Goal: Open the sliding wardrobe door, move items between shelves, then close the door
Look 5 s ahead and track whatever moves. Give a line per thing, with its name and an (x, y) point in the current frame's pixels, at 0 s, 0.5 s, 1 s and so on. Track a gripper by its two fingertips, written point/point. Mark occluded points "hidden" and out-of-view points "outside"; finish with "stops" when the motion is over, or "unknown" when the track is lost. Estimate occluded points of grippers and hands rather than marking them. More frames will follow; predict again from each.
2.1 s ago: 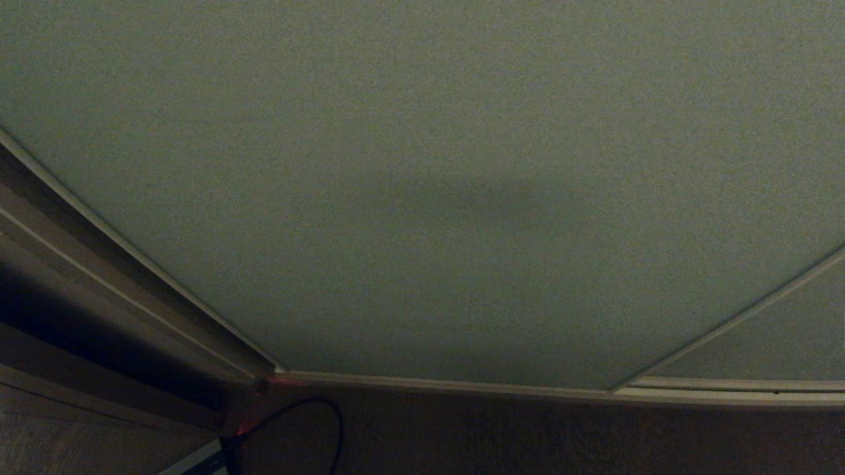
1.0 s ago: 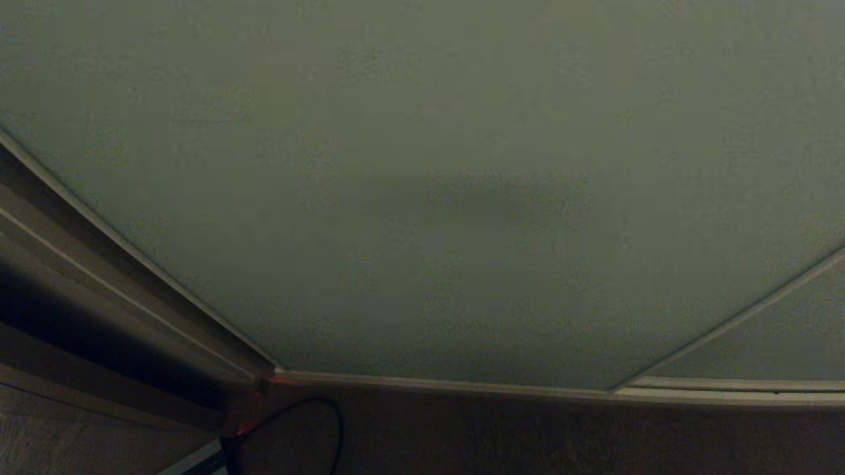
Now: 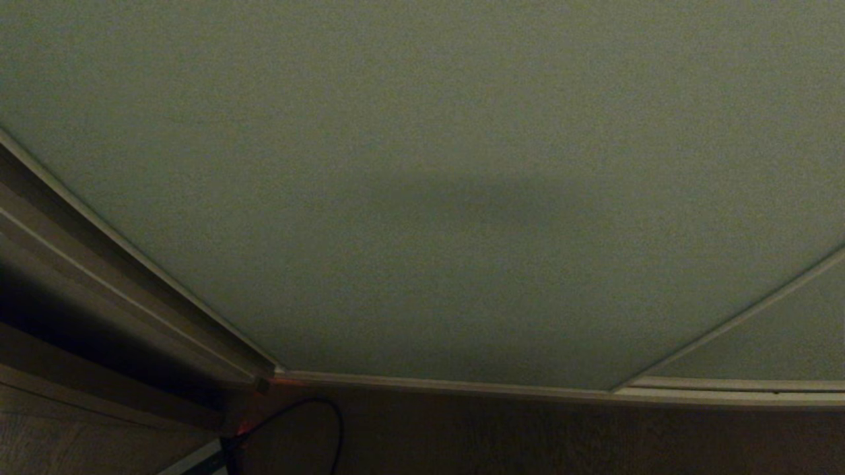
frosted sliding wardrobe door: (430, 182) (430, 182) (430, 182) (430, 182) (430, 182) (430, 182) (430, 182) (430, 182) (430, 182) (442, 183) (462, 184)

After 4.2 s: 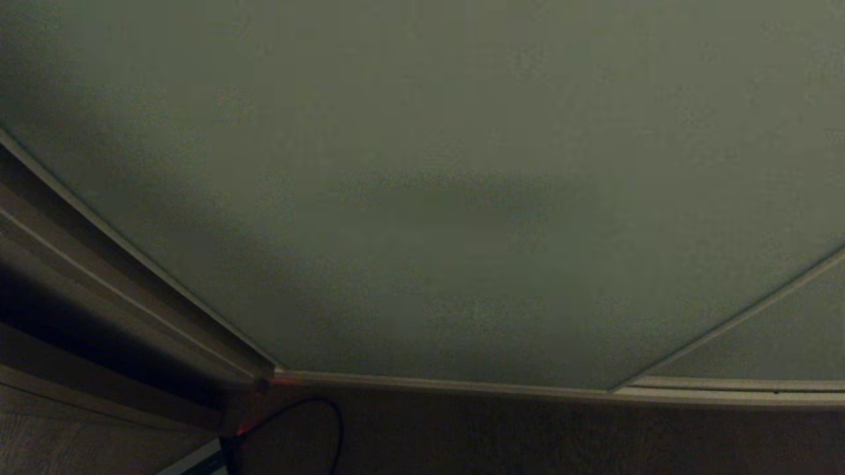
frosted sliding wardrobe door: (430, 182) (450, 183) (470, 184) (492, 185) (517, 187) (537, 189) (570, 192) (619, 196) (654, 202) (683, 211) (709, 222)
robot's left gripper: outside outside outside outside outside outside outside outside outside (170, 11)/(171, 11) outside

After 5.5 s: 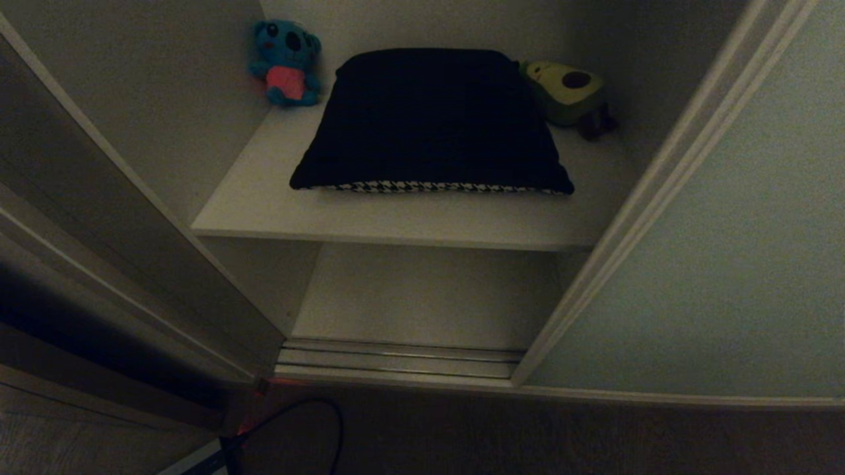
frosted sliding wardrobe door: (726, 237) (732, 254) (737, 270) (740, 281) (741, 287) (742, 293) (745, 298) (748, 304) stops
black and houndstooth cushion: (430, 123) (430, 123) (430, 123) (430, 123) (430, 123) (430, 123) (448, 123) (467, 124) (475, 124) stops
robot's left gripper: outside (33, 465)/(35, 465) outside outside stops

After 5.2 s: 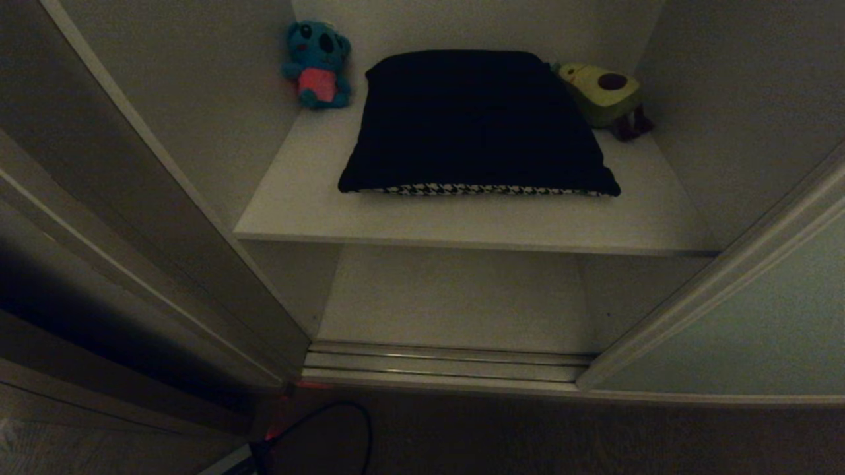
robot's left gripper: outside outside outside (85, 127)/(86, 127) (273, 124)/(273, 124) (327, 146)/(344, 138) (336, 156)/(373, 140) (340, 160)/(384, 146) (351, 161)/(395, 148) (368, 152)/(393, 144) (392, 150)/(399, 147)

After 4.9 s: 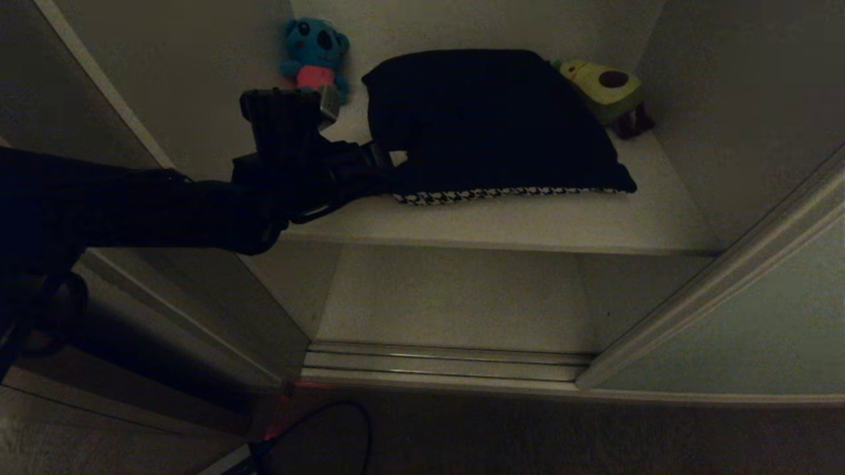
black and houndstooth cushion: (487, 127) (474, 134) (406, 145) (289, 171) (238, 219) (216, 246) (211, 263) (207, 277) (203, 290) (201, 303) (197, 327)
robot's left gripper: (390, 153)/(396, 150) (383, 123)/(392, 120) (314, 61)/(326, 54) outside outside outside outside outside outside outside outside

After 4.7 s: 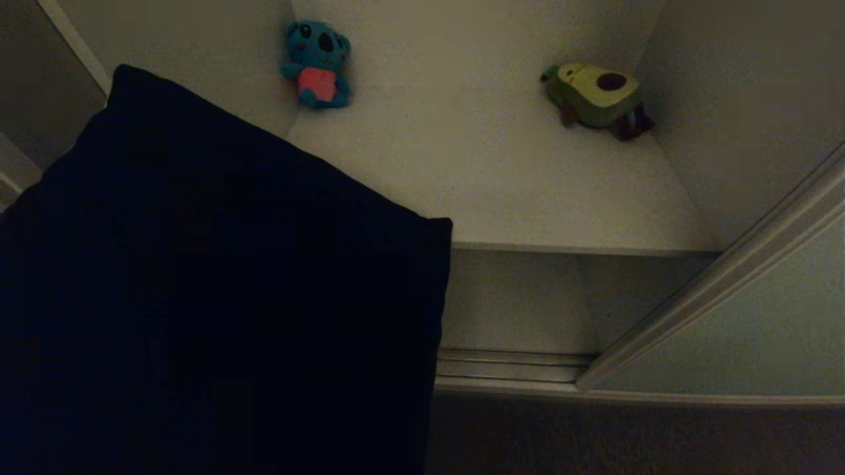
frosted sliding wardrobe door: (750, 307) (748, 284) (746, 261) (745, 238) (743, 232) stops
black and houndstooth cushion: (201, 307) (195, 338) (190, 368) (193, 398) (320, 437) (335, 444) stops
robot's left gripper: outside outside outside outside outside outside outside (132, 438)/(134, 438) (69, 447)/(70, 447) outside outside

